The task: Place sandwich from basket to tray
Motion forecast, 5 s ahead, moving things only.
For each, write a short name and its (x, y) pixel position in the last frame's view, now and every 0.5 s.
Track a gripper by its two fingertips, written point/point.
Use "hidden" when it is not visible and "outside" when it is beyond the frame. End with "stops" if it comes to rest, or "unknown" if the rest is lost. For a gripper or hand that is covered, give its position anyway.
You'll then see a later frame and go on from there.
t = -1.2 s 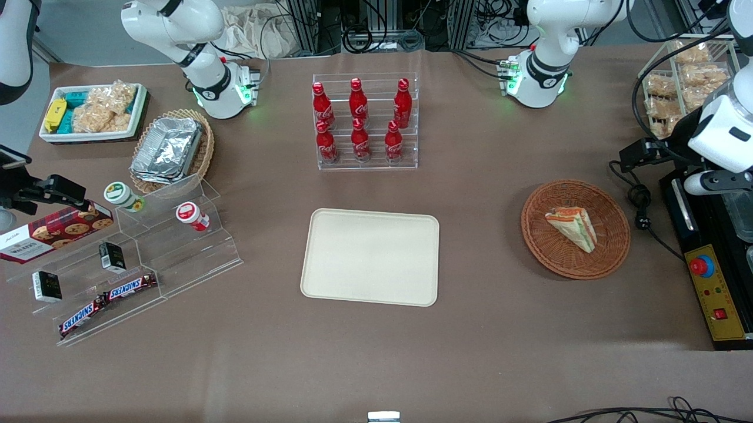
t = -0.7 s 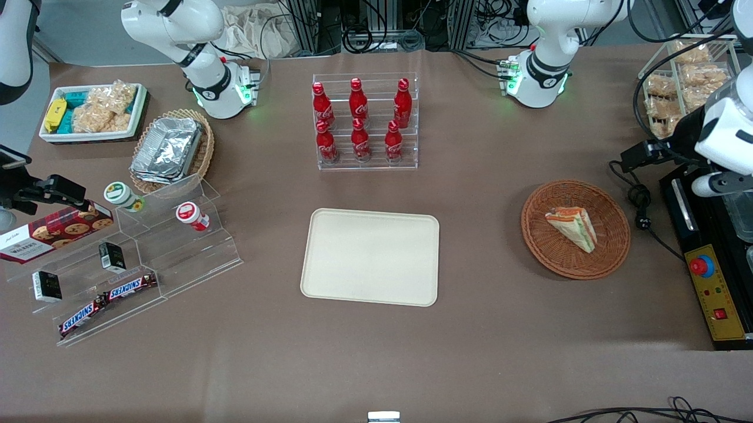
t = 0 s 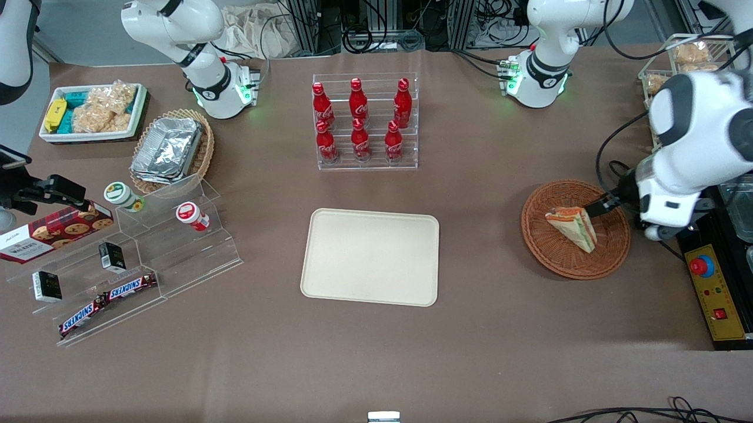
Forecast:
wrapped triangular sandwich: (573, 227) (573, 227) (573, 227) (576, 226) (535, 217) (474, 227) (432, 249) (423, 254) stops
gripper: (590, 215)/(619, 195) (577, 228)/(598, 207) (567, 237)/(583, 218) (573, 231)/(580, 223) (550, 216)/(556, 211) (458, 216)/(465, 215) (424, 242)/(429, 242) (409, 250)/(434, 250) (450, 267)/(485, 260) (513, 229)/(554, 220) (602, 180)/(649, 170)

